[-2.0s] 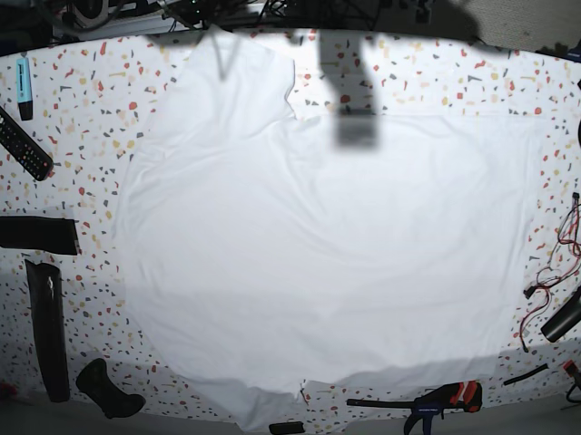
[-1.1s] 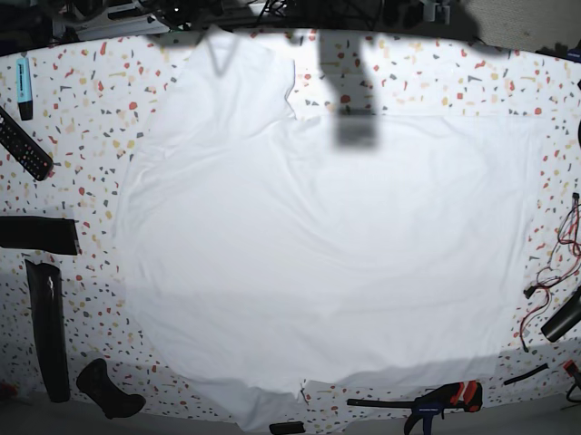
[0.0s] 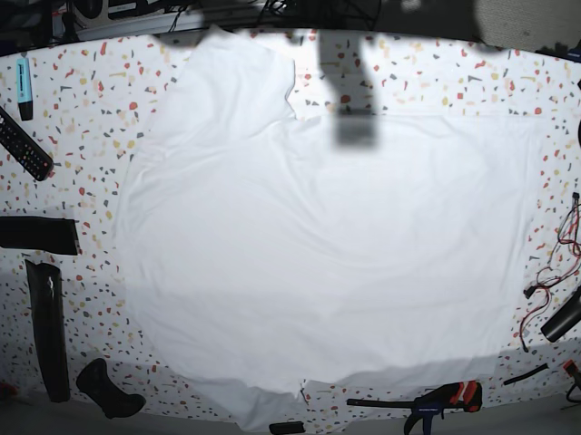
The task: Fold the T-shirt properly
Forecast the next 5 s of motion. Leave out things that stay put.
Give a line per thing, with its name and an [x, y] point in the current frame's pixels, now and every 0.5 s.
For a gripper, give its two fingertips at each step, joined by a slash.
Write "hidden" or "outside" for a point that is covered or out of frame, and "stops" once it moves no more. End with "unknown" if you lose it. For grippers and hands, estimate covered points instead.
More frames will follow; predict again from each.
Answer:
white T-shirt: [316, 241] [316, 241] [316, 241] [316, 241] [316, 241] [316, 241] [316, 241] [316, 242] [317, 246] [318, 261] [318, 278]
robot's left gripper: outside [471, 42]/[448, 29] [494, 112]/[462, 90] [507, 124]/[480, 92] [505, 128]/[489, 99] [504, 115]/[504, 114] [501, 122]/[501, 121] [501, 121]/[501, 121] [513, 139]/[512, 138] [501, 192]/[501, 192] [498, 235]/[497, 234]
robot's right gripper: outside [184, 34]/[163, 55] [170, 61]/[151, 88] [110, 107]/[99, 137] [116, 95]/[102, 124] [200, 20]/[194, 49] [217, 20]/[212, 48] [222, 29]/[222, 31] [219, 74]/[218, 76] [201, 193]/[200, 195] [201, 271]/[200, 273]

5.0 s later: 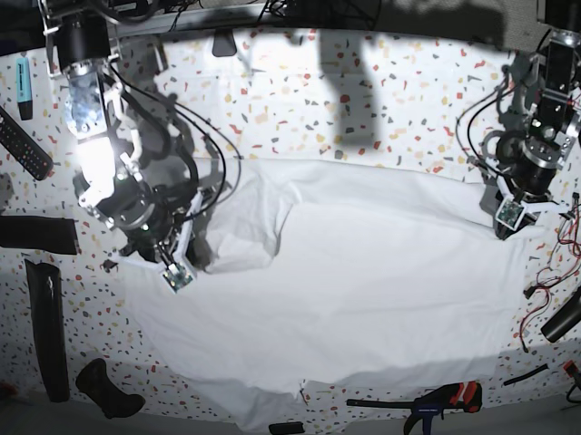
white T-shirt: [318, 278] [318, 289] [318, 292] [318, 295] [318, 295] [318, 295] [318, 295] [318, 295] [320, 290] [330, 253] [327, 204]
robot's left gripper: [498, 235]/[497, 234] [498, 245]/[497, 244] [504, 239]/[504, 239] [502, 239]/[502, 239] [500, 244]/[500, 243] [514, 259]/[498, 251] [504, 266]/[487, 264] [489, 234]/[474, 233] [487, 214]/[472, 212] [496, 172]/[480, 170] [520, 123]/[503, 120]
robot's right gripper: [201, 271]/[200, 273] [212, 327]/[210, 328] [211, 351]/[209, 352] [217, 352]/[192, 367] [228, 356]/[202, 370] [224, 343]/[199, 356] [234, 323]/[209, 334] [220, 255]/[196, 263] [201, 237]/[178, 246] [200, 168]/[177, 182] [211, 88]/[188, 106]

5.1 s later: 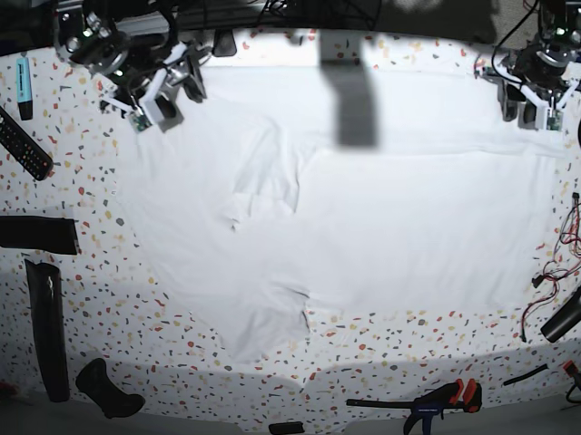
white T-shirt: [325, 194] [308, 184] [290, 175] stops
robot's left gripper: [518, 119]/[501, 116] [512, 118]/[495, 114] [509, 102]/[492, 97] [508, 92]/[491, 88] [507, 79]/[489, 75] [507, 68]/[490, 63] [507, 99]/[489, 92] [538, 271]/[515, 265] outside/[561, 412] outside outside
robot's right gripper: [197, 84]/[173, 101] [155, 84]/[130, 98] [157, 65]/[133, 80] [160, 69]/[135, 87] [162, 105]/[136, 122] [165, 136]/[137, 156] [167, 146]/[139, 165] [158, 189]/[129, 208] [164, 217]/[134, 236] [164, 212]/[135, 231] [164, 211]/[134, 230]

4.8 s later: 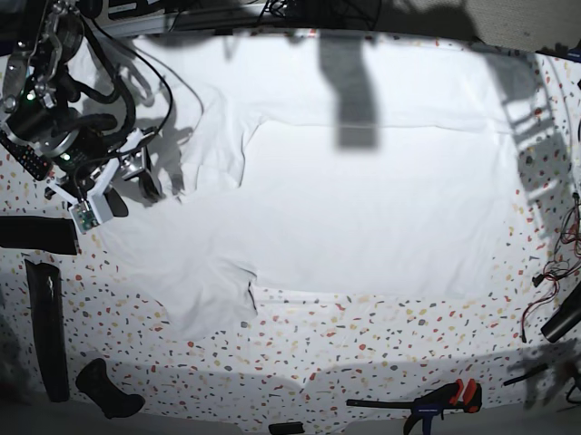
robot's left gripper: outside outside [514, 325]/[494, 331] [513, 286]/[493, 292] [501, 276]/[481, 280] [460, 286]/[440, 290] [451, 295]/[448, 296] [448, 301]/[446, 301] stops
robot's right gripper: [164, 212]/[134, 230] [163, 207]/[134, 226] [173, 195]/[145, 213] [174, 194]/[146, 213] [174, 194]/[146, 213] [176, 194]/[148, 213] [175, 195]/[147, 214] [127, 257]/[100, 264] [139, 298]/[116, 303] [157, 273]/[136, 278] [149, 299]/[147, 300]

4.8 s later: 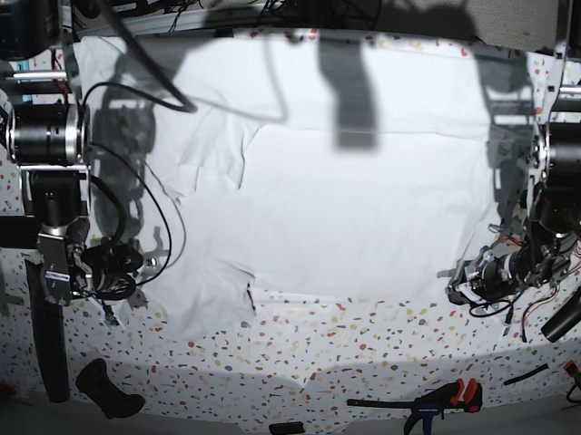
white T-shirt: [283, 173] [287, 182] [291, 191] [298, 179] [300, 164] [300, 155] stops
robot's left gripper: [449, 300]/[447, 300] [458, 316]/[456, 316] [469, 295]/[467, 295] [486, 278]/[484, 277] [495, 225]/[493, 224] [494, 208]/[492, 207] stops
robot's right gripper: [149, 278]/[148, 278] [148, 318]/[147, 319] [148, 300]/[147, 301] [119, 266]/[117, 268] [120, 227]/[119, 229] [115, 212]/[113, 213] [135, 187]/[114, 204] [121, 287]/[95, 297] [132, 303]/[112, 302] [168, 289]/[149, 287] [174, 278]/[172, 278]

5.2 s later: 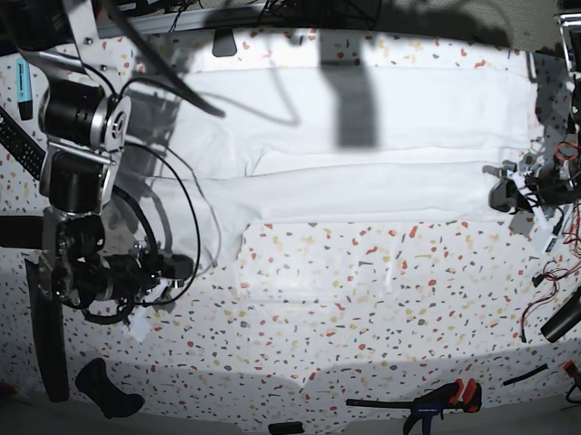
white T-shirt: [300, 153] [301, 148] [301, 141] [298, 136] [295, 131] [295, 126] [295, 121] [295, 119] [294, 117] [291, 114] [289, 112]
robot's left gripper: [494, 208]/[488, 205] [493, 208]/[487, 206] [485, 203]/[480, 201] [482, 198]/[481, 198] [487, 178]/[486, 176] [494, 134]/[493, 132] [498, 132]/[490, 123] [492, 127]/[484, 118] [488, 87]/[484, 82] [498, 80]/[495, 77] [500, 76]/[497, 73]
robot's right gripper: [182, 291]/[181, 291] [182, 234]/[181, 235] [160, 145]/[158, 146] [143, 140]/[141, 141] [143, 140]/[141, 141] [137, 141]/[136, 143] [135, 143]/[133, 145] [135, 143]/[133, 145] [135, 143]/[133, 145] [120, 124]/[118, 126] [129, 128]/[128, 129]

